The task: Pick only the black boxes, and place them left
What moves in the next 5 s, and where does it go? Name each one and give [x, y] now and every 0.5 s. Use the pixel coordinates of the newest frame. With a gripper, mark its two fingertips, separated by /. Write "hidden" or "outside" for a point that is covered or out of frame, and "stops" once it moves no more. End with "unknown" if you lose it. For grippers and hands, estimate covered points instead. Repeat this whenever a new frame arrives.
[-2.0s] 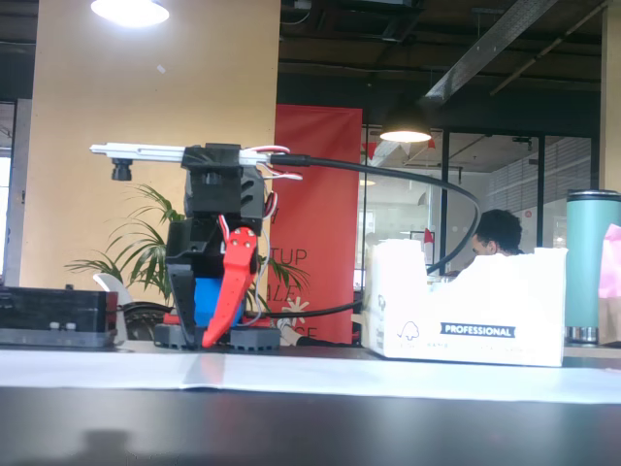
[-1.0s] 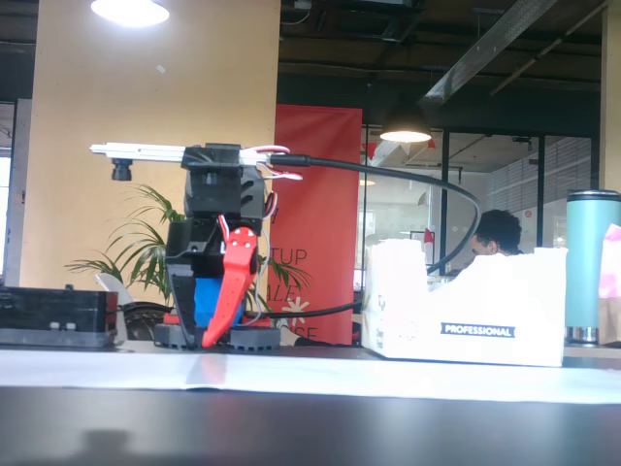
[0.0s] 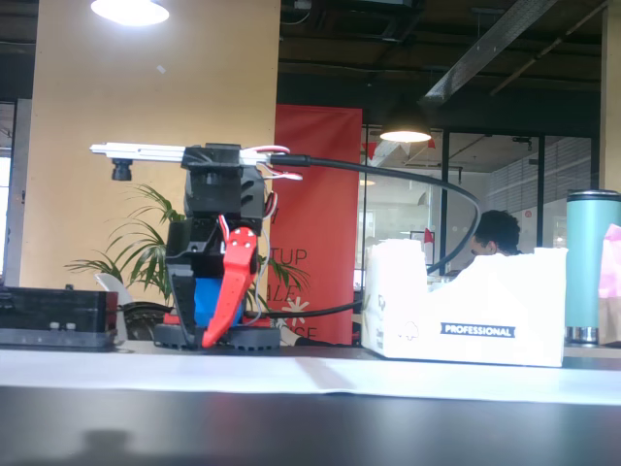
black and white box: hidden hidden hidden [12, 309] [62, 310] [112, 312] [178, 314] [366, 179] [456, 183] [470, 276] [482, 318]
black and white box: hidden hidden hidden hidden hidden hidden hidden [2, 311] [38, 312] [105, 316] [178, 318]
yellow cube: hidden hidden [35, 353] [124, 355] [199, 357] [261, 359] [324, 362] [401, 365] [478, 368] [553, 370] [617, 373]
orange cube: hidden hidden hidden hidden [0, 337] [18, 337] [64, 339] [126, 341] [191, 343] [254, 346] [312, 348]
gripper: [198, 356]/[198, 356] [199, 333]/[221, 334] [196, 179]/[306, 193] [107, 125]/[231, 164] [61, 150]/[191, 189] [51, 282]/[181, 307] [137, 362]/[180, 365] [346, 229]/[387, 221] [453, 203]/[484, 193] [464, 242]/[533, 239] [397, 154]/[501, 132]

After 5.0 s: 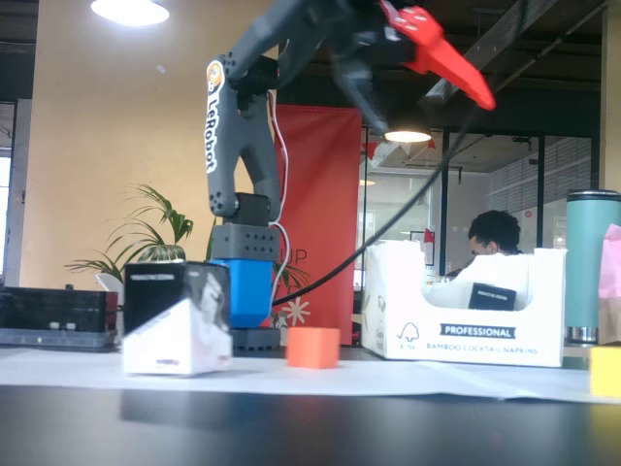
black and white box: [178, 318] [236, 320] [286, 322] [370, 302] [450, 252] [458, 210] [439, 292] [431, 317] stops
black and white box: hidden [0, 311] [32, 311] [74, 312] [113, 314] [168, 316] [222, 318] [274, 319] [322, 321] [361, 322] [425, 296]
orange cube: [312, 348] [361, 349] [403, 350] [442, 352] [479, 353] [530, 356] [579, 358] [614, 359] hidden hidden hidden
green cube: hidden hidden [0, 348] [37, 349] [85, 350] [151, 353] [214, 355] [274, 357] [332, 359] [381, 361] [433, 363]
gripper: [397, 154]/[501, 132] [218, 169]/[360, 159] [206, 248]/[372, 247] [297, 389]/[360, 397] [466, 250]/[508, 244] [468, 220]/[495, 211] [412, 273]/[474, 270] [401, 208]/[503, 193] [270, 194]/[398, 193] [305, 286]/[444, 280] [387, 373]/[439, 373]

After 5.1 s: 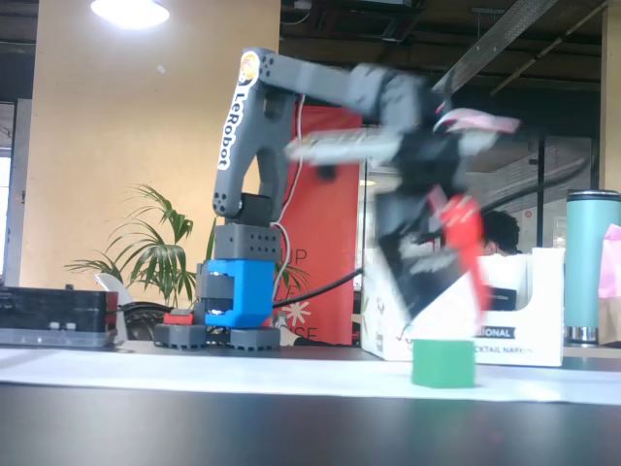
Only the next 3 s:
black and white box: [439, 289] [545, 157] [482, 262] [491, 319] stops
green cube: [443, 363] [496, 366] [550, 368] [571, 368] hidden hidden hidden
gripper: [415, 356]/[466, 355] [546, 204]/[586, 188] [458, 270]/[507, 261] [539, 152]/[610, 105] outside [185, 291]/[185, 291] [190, 351]/[190, 351]

